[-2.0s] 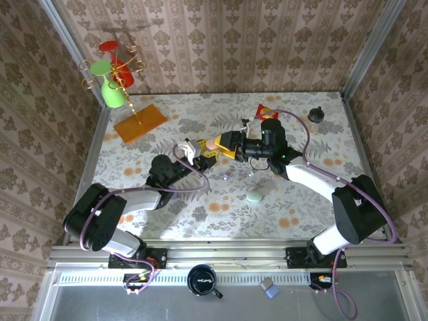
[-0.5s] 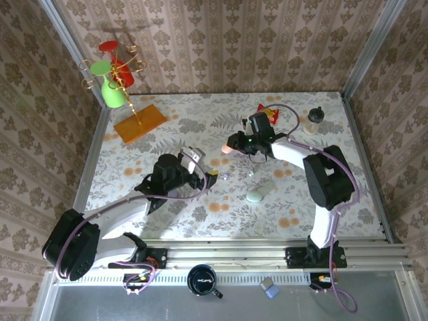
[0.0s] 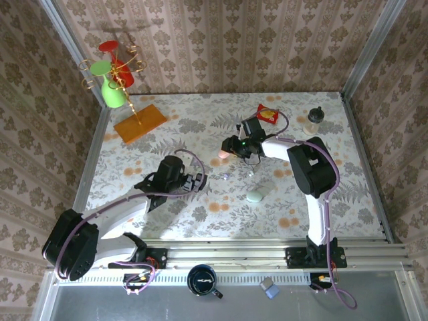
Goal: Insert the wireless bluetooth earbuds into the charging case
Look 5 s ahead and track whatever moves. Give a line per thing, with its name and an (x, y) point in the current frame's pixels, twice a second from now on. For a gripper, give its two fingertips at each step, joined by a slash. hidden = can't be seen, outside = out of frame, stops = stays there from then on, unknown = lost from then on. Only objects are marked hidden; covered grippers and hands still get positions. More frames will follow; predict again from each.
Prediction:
lavender earbud case: hidden (172, 194) hidden hidden hidden hidden (223, 170) (223, 169) (222, 153) (221, 145) (220, 144)
robot's left gripper: (182, 167)/(203, 175) (162, 173)/(186, 175) (159, 192)/(176, 187) (166, 196)/(176, 192) (177, 184)/(185, 183) (212, 169)/(218, 175) (221, 168)/(225, 175) (219, 163)/(227, 175) (213, 153)/(228, 174) (210, 141)/(224, 161) (215, 134)/(225, 151)
robot's right gripper: (223, 148)/(230, 151) (228, 140)/(238, 143) (230, 144)/(240, 147) (230, 145)/(240, 147) (229, 148)/(238, 151) (224, 157)/(231, 160) (221, 163)/(225, 166) (223, 164)/(225, 165) (228, 148)/(228, 151) (228, 138)/(227, 142) (225, 139)/(224, 143)

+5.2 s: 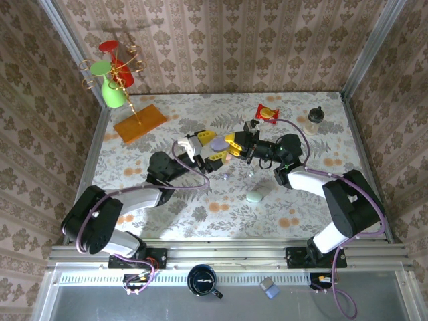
lavender earbud case: (219, 144) (220, 143) (221, 143) (217, 147) (216, 158) (216, 161) (214, 161) (208, 157) stops
robot's left gripper: (216, 135)/(226, 151) (218, 138)/(226, 151) (221, 142)/(225, 150) (217, 145)/(221, 152) (216, 159)/(219, 167) (216, 163)/(218, 170) (216, 165)/(218, 172) (206, 157)/(209, 164) stops
robot's right gripper: (225, 139)/(224, 143) (225, 139)/(224, 143) (225, 139)/(224, 142) (232, 138)/(233, 143) (221, 167)/(230, 154) (222, 162)/(232, 149) (224, 155)/(235, 144) (239, 141)/(250, 139) (229, 162)/(239, 166) (221, 167)/(230, 170) (220, 171)/(228, 173)

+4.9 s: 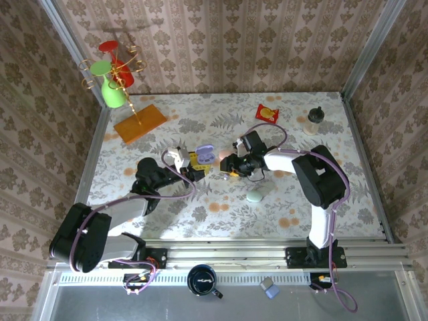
lavender earbud case: (206, 155) (207, 156) (207, 156) (200, 150) (173, 140) (157, 133) stops
lavender earbud: (226, 177) (224, 177) (219, 177) (217, 178) hidden hidden hidden hidden hidden hidden hidden
robot's left gripper: (206, 157)/(210, 164) (207, 158)/(210, 165) (208, 158)/(211, 165) (202, 153)/(205, 159) (164, 138)/(170, 141) (160, 138)/(166, 140) stops
robot's right gripper: (220, 170)/(228, 172) (221, 173)/(227, 175) (222, 174)/(226, 175) (221, 175)/(227, 176) (211, 171)/(222, 169) (211, 175)/(221, 170) (216, 176)/(224, 172) (218, 177)/(225, 172) (224, 179)/(233, 174) (223, 177)/(231, 172) (218, 174)/(226, 170)

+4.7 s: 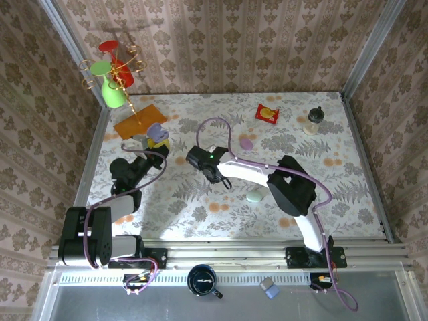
lavender earbud case: (158, 133) (158, 133) (158, 133) (158, 133) (162, 135) (179, 141) (200, 143) (216, 147) stops
robot's left gripper: (161, 137)/(167, 140) (161, 137)/(167, 140) (161, 137)/(167, 140) (161, 137)/(167, 140) (163, 139)/(169, 141) (180, 144)/(186, 148) (201, 145)/(206, 151) (215, 149)/(220, 156) stops
robot's right gripper: (219, 174)/(228, 169) (219, 176)/(227, 171) (221, 178)/(227, 174) (224, 176)/(227, 174) (226, 176)/(229, 174) (233, 163)/(236, 163) (225, 150)/(228, 151) (220, 147)/(222, 147) (217, 149)/(220, 150) (215, 149)/(218, 150) (214, 147)/(216, 148)

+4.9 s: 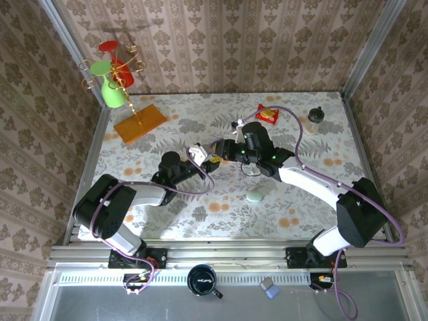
lavender earbud case: (218, 148) (217, 148) (207, 143) (193, 137) (173, 133) (171, 134) (177, 138) (178, 138) (179, 139) (179, 139) (183, 142)
lavender earbud: hidden hidden hidden (187, 139) (173, 137) (170, 139) (175, 142) (177, 143) (178, 143) (178, 143) (181, 146)
robot's left gripper: (217, 149)/(222, 156) (217, 149)/(221, 156) (216, 148)/(221, 154) (204, 142)/(209, 147) (170, 133)/(178, 137) (169, 136)/(177, 140) (177, 140)/(184, 144) (179, 141)/(186, 146) (180, 141)/(186, 146) (180, 141)/(186, 146) (183, 144)/(189, 149)
robot's right gripper: (215, 148)/(217, 148) (213, 147)/(216, 148) (213, 147)/(218, 148) (219, 150)/(226, 151) (210, 152)/(217, 152) (194, 155)/(201, 155) (190, 159)/(197, 158) (193, 163)/(197, 162) (194, 165)/(197, 164) (197, 166)/(200, 165) (208, 151)/(211, 151)

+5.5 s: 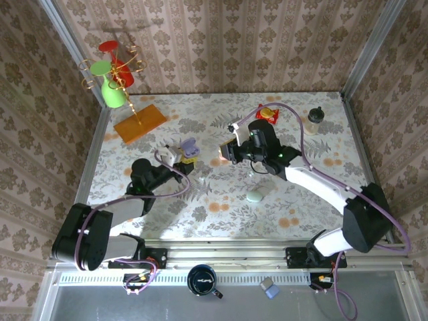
lavender earbud case: (190, 148) (197, 155) (199, 156) (199, 156) (203, 162) (203, 164) (203, 156) (206, 152) (216, 151) (229, 150) (252, 158)
lavender earbud: (188, 152) (194, 159) (196, 160) (195, 159) (199, 166) hidden hidden hidden hidden hidden hidden
lavender earbud: hidden (208, 154) (202, 157) (201, 158) (205, 165) hidden hidden hidden hidden hidden hidden
robot's left gripper: (191, 151)/(196, 157) (199, 159)/(202, 165) (200, 160)/(203, 166) (200, 159)/(203, 165) (203, 164)/(206, 171) (204, 165)/(207, 172) (203, 156)/(207, 163) (207, 150)/(211, 157) (207, 148)/(211, 156) (203, 146)/(214, 169) (210, 157)/(219, 181)
robot's right gripper: (220, 148)/(223, 146) (208, 153)/(211, 150) (205, 157)/(207, 155) (203, 159)/(208, 154) (201, 151)/(209, 141) (197, 159)/(203, 150) (212, 153)/(219, 148) (210, 148)/(215, 153) (209, 147)/(210, 149) (233, 146)/(235, 148) (261, 157)/(264, 160)

